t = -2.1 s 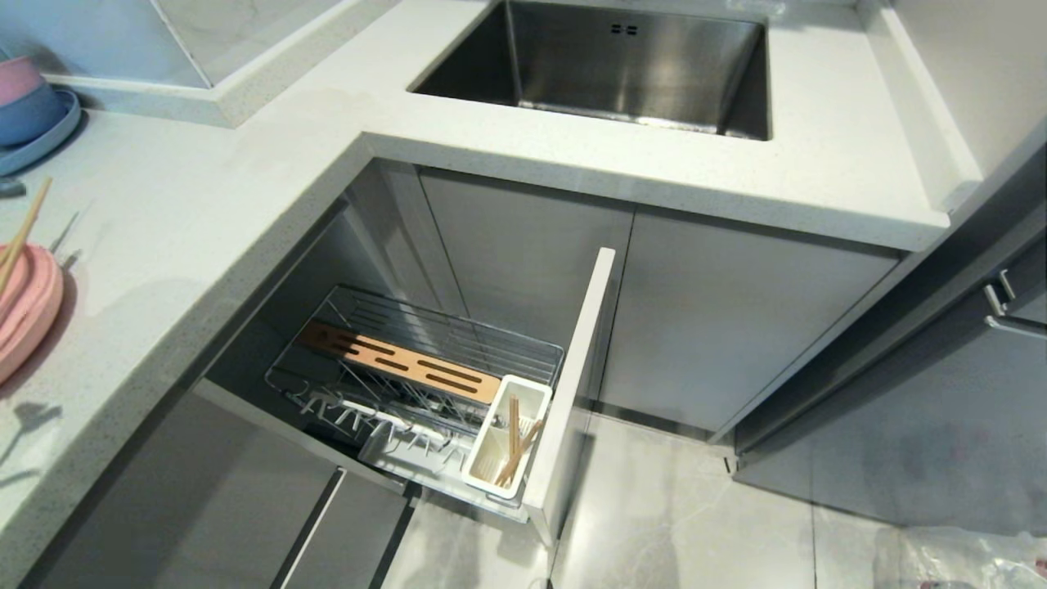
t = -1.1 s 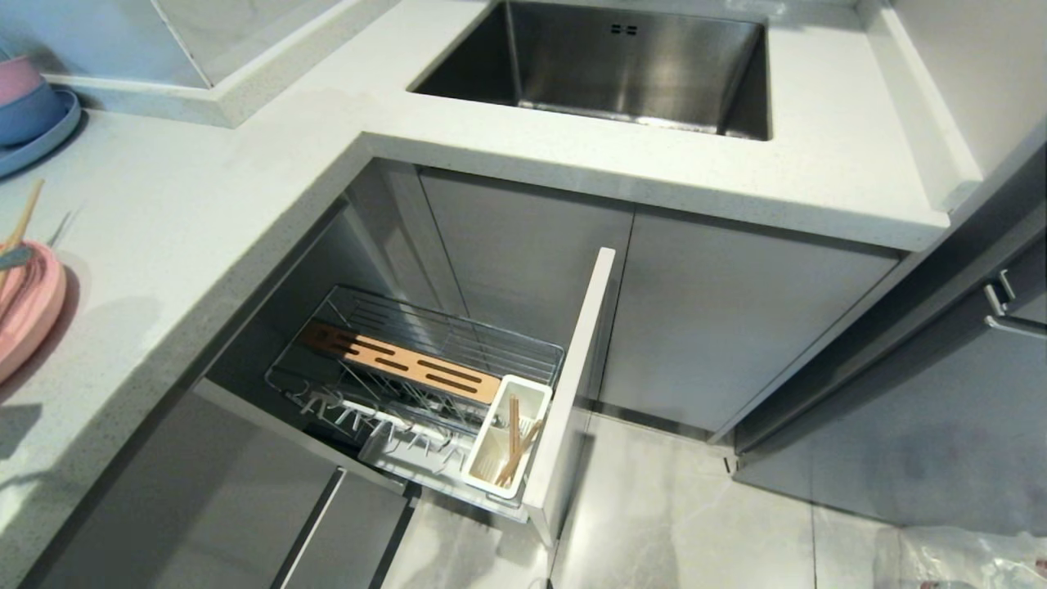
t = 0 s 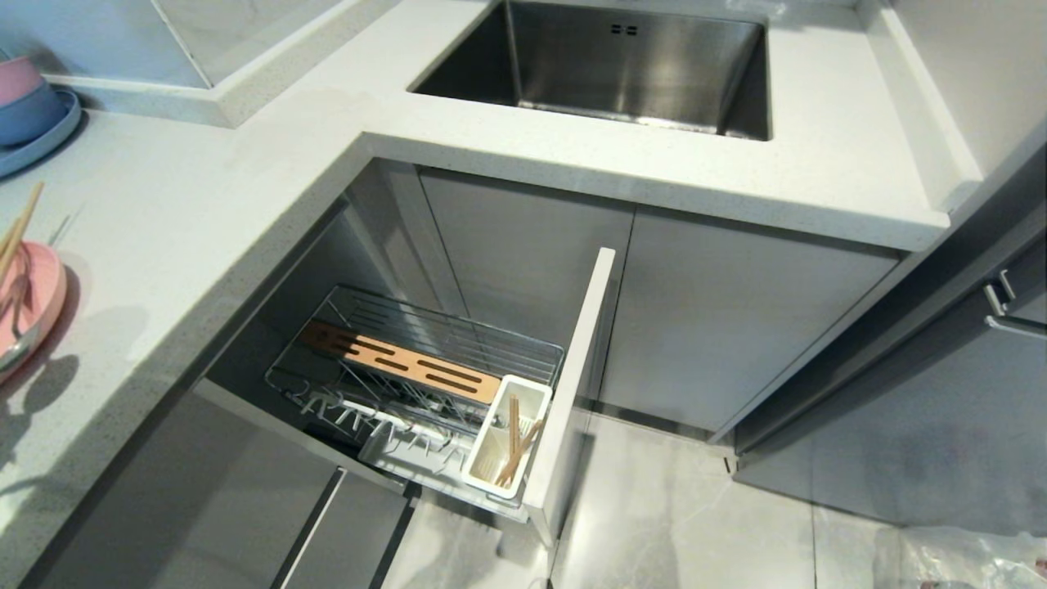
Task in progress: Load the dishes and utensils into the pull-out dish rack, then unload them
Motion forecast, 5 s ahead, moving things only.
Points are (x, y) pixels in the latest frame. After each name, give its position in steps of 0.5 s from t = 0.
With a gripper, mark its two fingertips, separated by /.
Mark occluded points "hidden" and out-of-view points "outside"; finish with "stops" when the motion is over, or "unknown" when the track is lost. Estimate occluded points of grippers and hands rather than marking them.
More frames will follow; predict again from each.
gray pull-out dish rack drawer: (455, 401) (455, 401) (455, 401) (455, 401) (455, 401) (455, 401) (455, 401) (431, 395) (407, 389) (383, 382) (365, 372)
robot's left gripper: outside outside outside outside outside (528, 247)/(529, 246) (600, 369)/(602, 369) (587, 383)/(589, 383) (552, 359)/(554, 359) (479, 319)/(481, 319) (379, 324)/(381, 325)

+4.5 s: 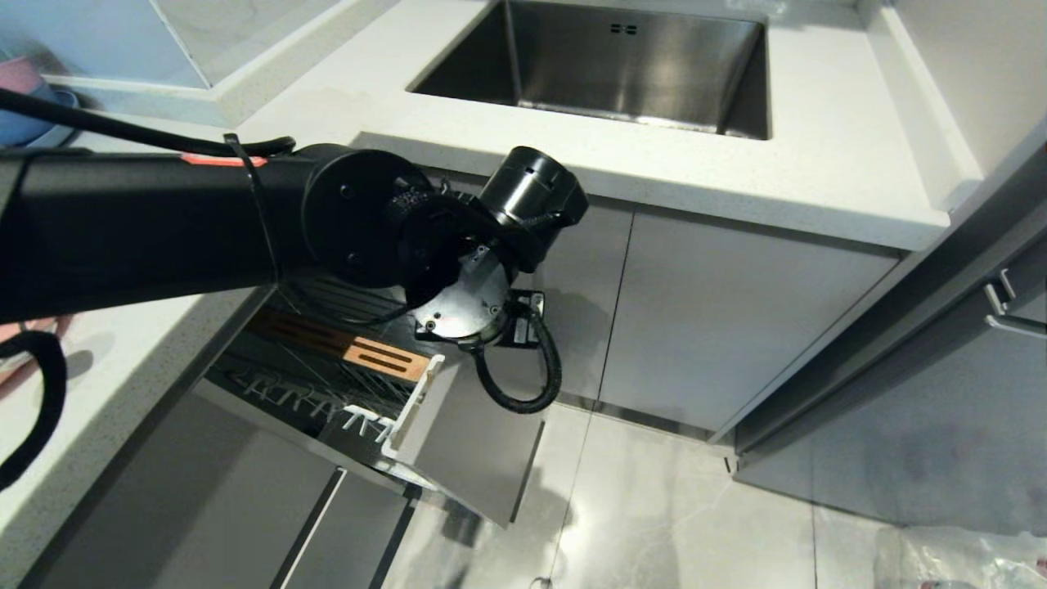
gray pull-out dish rack drawer: (384, 383) (366, 372) (348, 362) (332, 353) stops
robot's left gripper: (485, 321)/(487, 321) (386, 327)/(388, 327) (322, 302)/(324, 303) (325, 298)/(327, 299) (360, 257)/(363, 257) (231, 182)/(234, 182) outside outside outside outside outside

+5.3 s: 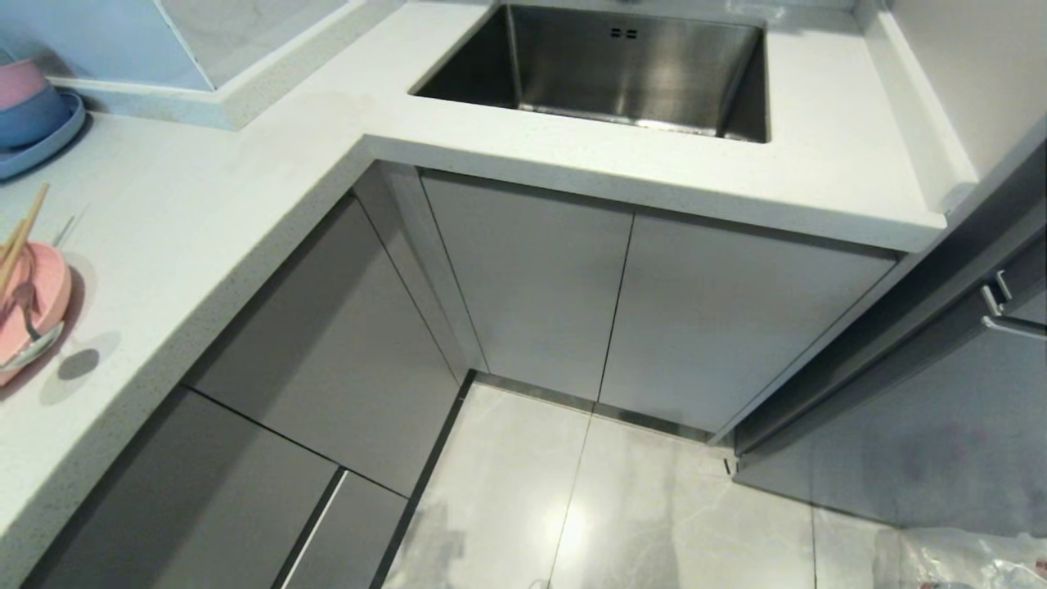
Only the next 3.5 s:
metal spoon: (23, 357) (81, 358) (133, 362) (184, 366) (227, 374) (247, 380) stops
gray pull-out dish rack drawer: (329, 352) (352, 370) (368, 394) (383, 419) (395, 439) (401, 455) stops

